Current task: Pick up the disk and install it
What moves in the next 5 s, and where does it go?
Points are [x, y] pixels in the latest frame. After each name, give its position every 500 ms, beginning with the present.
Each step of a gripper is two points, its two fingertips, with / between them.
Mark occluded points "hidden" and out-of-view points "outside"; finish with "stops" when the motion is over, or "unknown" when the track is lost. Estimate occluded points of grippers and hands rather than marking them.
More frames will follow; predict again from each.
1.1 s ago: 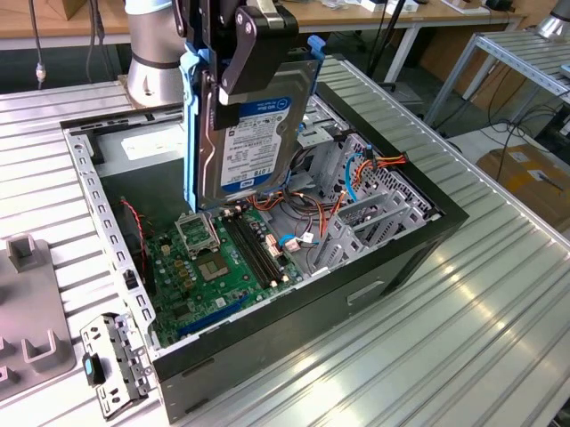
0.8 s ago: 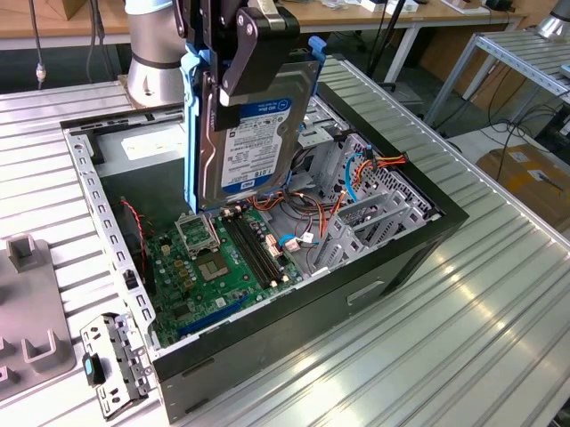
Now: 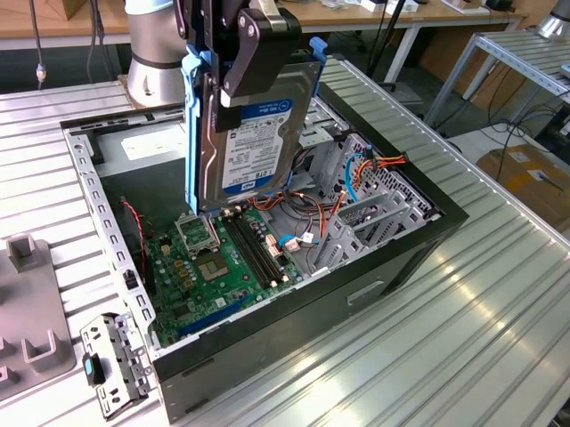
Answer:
hard disk in blue caddy: [249, 133] [251, 135] [253, 137] [254, 139] [257, 141] [262, 145] [267, 148] [273, 151] [277, 154] stops
gripper: [213, 108]/[228, 128] [214, 109]/[229, 129] [215, 110]/[230, 130] [217, 112]/[232, 132] [220, 116]/[236, 137] [224, 121]/[240, 142] [229, 128]/[245, 150] [233, 129]/[250, 151] [241, 127]/[258, 149] stops

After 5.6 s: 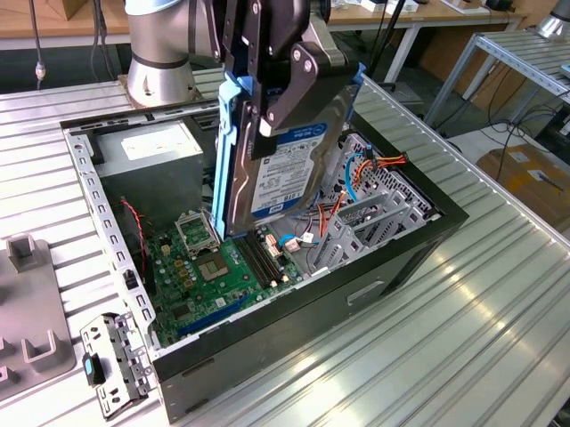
hard disk in blue caddy: [282, 158] [293, 159] [306, 159] [324, 155] [341, 152] [357, 148] [377, 143] [388, 139] [393, 138] stops
gripper: [246, 132]/[263, 154] [251, 136]/[269, 159] [271, 133]/[289, 154] [294, 130]/[312, 150] [317, 126]/[335, 145] [337, 122]/[355, 140] [354, 119]/[372, 136] [374, 114]/[392, 130] [380, 112]/[397, 127] stops

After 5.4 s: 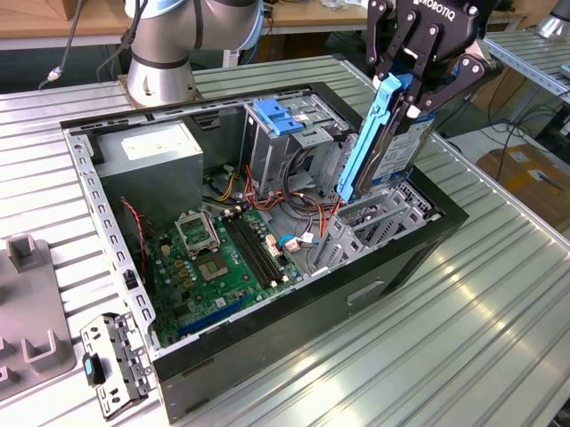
hard disk in blue caddy: [395, 140] [394, 147] [392, 153] [392, 161] [393, 168] [392, 172] [390, 175] [389, 179] [386, 183] [384, 188] [381, 193]
gripper: [380, 114]/[398, 129] [380, 121]/[397, 137] [379, 128]/[396, 143] [381, 137]/[398, 152] [381, 144]/[397, 160] [380, 147]/[396, 163] [380, 152]/[396, 167] [379, 155]/[394, 171] [376, 162]/[391, 177] [374, 166]/[389, 181] [373, 169]/[388, 184]

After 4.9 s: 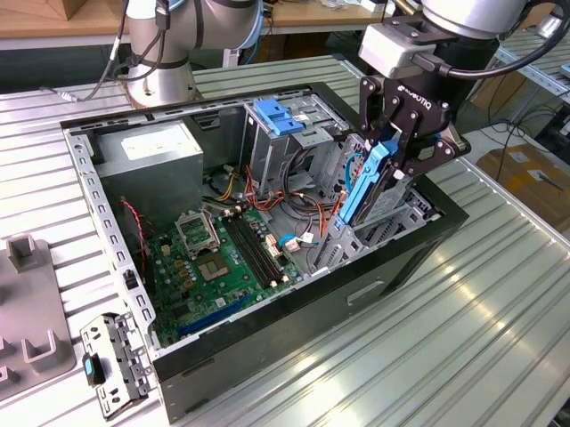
hard disk in blue caddy: [382, 191] [376, 201] [371, 210] [365, 219] [359, 229] stops
gripper: [373, 169]/[388, 184] [373, 169]/[388, 185] [370, 169]/[389, 188] [367, 175]/[385, 194] [368, 187]/[376, 195] [369, 197]/[369, 197] [367, 200]/[367, 200] [366, 201]/[366, 202] [366, 201]/[366, 202] [367, 201]/[367, 202] [374, 198]/[374, 199]

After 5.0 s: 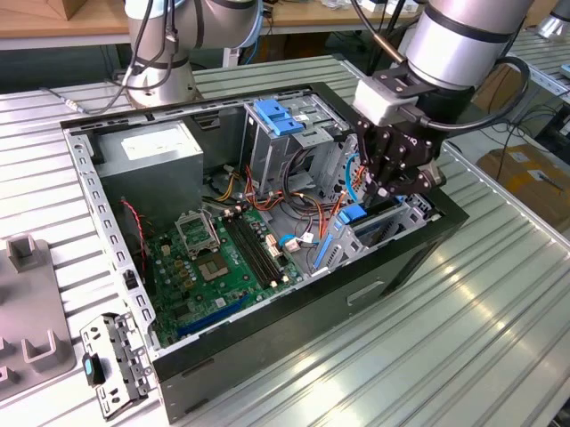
gripper: [374, 198]/[374, 199] [377, 197]/[378, 197] [379, 193]/[380, 194] [386, 190]/[386, 191] [389, 189]/[390, 189] [390, 188]/[390, 188] [391, 187]/[391, 187] [391, 187]/[392, 187] [391, 187]/[392, 187] [393, 186]/[393, 187] [398, 184]/[398, 184]

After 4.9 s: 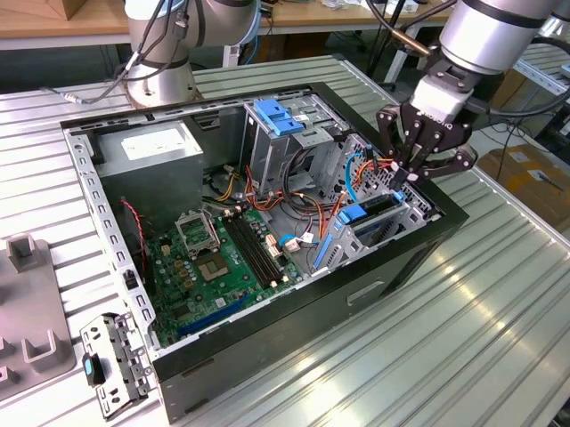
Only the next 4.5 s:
gripper: [398, 184]/[398, 184] [399, 183]/[399, 183] [400, 180]/[401, 180] [401, 180]/[401, 180] [401, 180]/[401, 180] [403, 176]/[403, 177] [403, 169]/[403, 170] [406, 162]/[407, 162] [408, 161]/[408, 161] [409, 157]/[409, 157]

